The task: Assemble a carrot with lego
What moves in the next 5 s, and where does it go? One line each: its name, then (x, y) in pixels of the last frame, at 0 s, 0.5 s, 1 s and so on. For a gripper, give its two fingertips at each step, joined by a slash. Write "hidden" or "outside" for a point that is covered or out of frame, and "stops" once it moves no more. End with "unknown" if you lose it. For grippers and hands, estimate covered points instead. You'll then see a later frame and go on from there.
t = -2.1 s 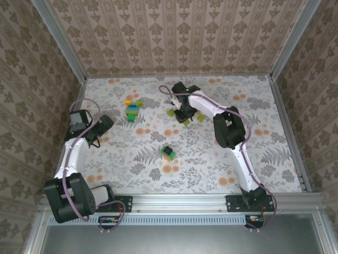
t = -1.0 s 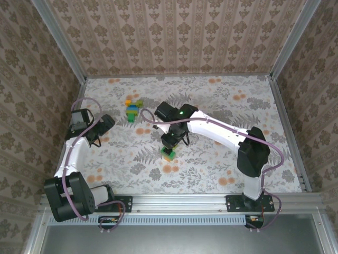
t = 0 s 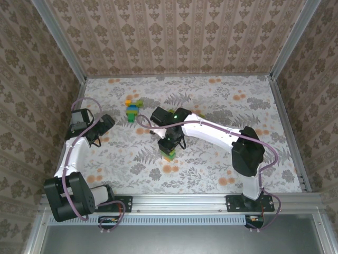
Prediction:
green and orange lego stack: (168, 154) (168, 155) (168, 155) (169, 155) (171, 157) (173, 159) (175, 162) stops
long lime green lego brick: (170, 151) (170, 151) (169, 152) (169, 152) (171, 155) (173, 157) (175, 159) stops
robot's left gripper: (96, 134)/(110, 122) (96, 134)/(110, 122) (96, 134)/(110, 122) (96, 134)/(110, 122) (96, 134)/(110, 122) (96, 134)/(110, 122) (96, 134)/(110, 122) (96, 134)/(110, 122) (98, 133)/(112, 122) (117, 121)/(130, 116) (149, 133)/(159, 144)
robot's right gripper: (166, 150)/(169, 147) (165, 151)/(169, 147) (165, 152)/(168, 148) (166, 152)/(169, 148) (166, 152)/(169, 148) (171, 155)/(173, 151) (172, 160)/(174, 155) (172, 164)/(174, 155) (170, 163)/(173, 149) (187, 119)/(199, 110) (195, 117)/(208, 111)

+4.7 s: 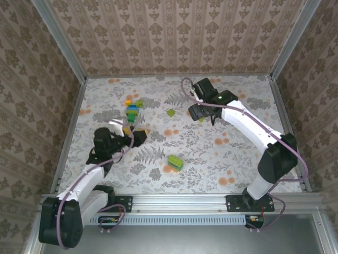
robot's left gripper: (133, 127)/(145, 130) (155, 137)/(163, 150) (165, 149)/(169, 166) (170, 148)/(172, 166) (174, 150)/(175, 167) (177, 152)/(176, 170) (177, 155)/(176, 171) (177, 157)/(176, 169) stops
robot's right gripper: (195, 113)/(208, 106) (198, 118)/(211, 112) (200, 121)/(212, 115) (200, 119)/(212, 114) (198, 118)/(211, 113) (200, 113)/(212, 109) (200, 115)/(211, 113) (196, 116)/(206, 113) (194, 121)/(202, 117) stops

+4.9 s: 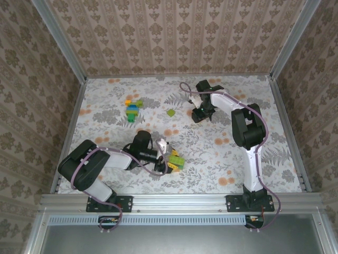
robot's left gripper: (178, 158)/(177, 168) (179, 156)/(178, 168) (179, 156)/(178, 168) (179, 156)/(179, 167) (178, 161)/(177, 168) (178, 160)/(178, 166) (176, 155)/(177, 161) stops
robot's right gripper: (196, 121)/(201, 118) (195, 121)/(200, 118) (196, 121)/(200, 119) (196, 126)/(201, 125) (194, 130)/(199, 129) (188, 145)/(194, 144) (184, 151)/(190, 150) (181, 153)/(187, 152) stops

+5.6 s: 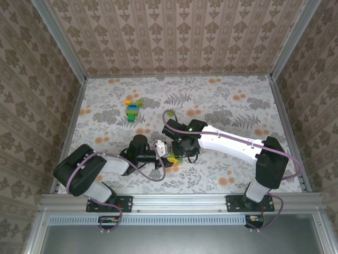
small lime green lego brick: hidden hidden hidden (183, 153) (183, 153) (183, 152) (182, 150) (182, 149) (180, 145) (178, 144) (176, 143)
robot's left gripper: (176, 154)/(177, 160) (176, 154)/(177, 160) (176, 154)/(177, 160) (176, 153)/(177, 160) (174, 149)/(177, 167) (173, 148)/(175, 167) (173, 148)/(175, 166) (172, 146)/(174, 165) (168, 143)/(173, 161) stops
robot's right gripper: (179, 155)/(185, 154) (177, 156)/(188, 154) (175, 156)/(188, 154) (179, 151)/(192, 149) (182, 148)/(195, 146) (189, 159)/(201, 157) (188, 163)/(201, 161) (191, 156)/(204, 155) (192, 151)/(204, 150) (190, 146)/(202, 145) (185, 141)/(197, 139)

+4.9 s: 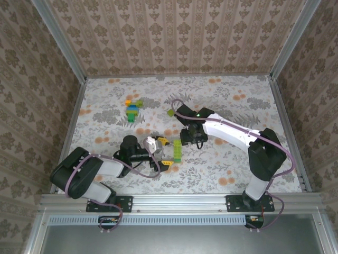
small lime green lego brick: (177, 143) (173, 144) (170, 145) stops
robot's left gripper: (169, 144)/(173, 162) (169, 144)/(173, 162) (169, 143)/(173, 161) (169, 142)/(173, 159) (170, 142)/(174, 159) (174, 143)/(175, 160) (173, 141)/(175, 157) stops
robot's right gripper: (187, 142)/(198, 140) (182, 139)/(193, 137) (175, 137)/(186, 134) (172, 139)/(182, 135) (170, 124)/(182, 120) (168, 106)/(178, 102) (167, 108)/(177, 104) (167, 113)/(176, 108) (168, 116)/(174, 113) (170, 115)/(174, 113) (182, 113)/(187, 112)

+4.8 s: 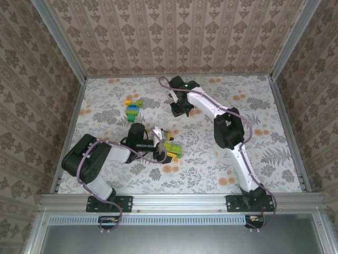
robot's left gripper: (173, 140)/(176, 156) (173, 143)/(175, 158) (173, 146)/(174, 160) (173, 145)/(174, 161) (174, 146)/(175, 159) (175, 148)/(175, 155) stops
robot's right gripper: (177, 115)/(181, 113) (192, 126)/(197, 124) (199, 138)/(204, 138) (195, 141)/(201, 140) (187, 143)/(192, 141) (185, 144)/(191, 143) (183, 148)/(189, 147) (182, 149)/(187, 148) stops

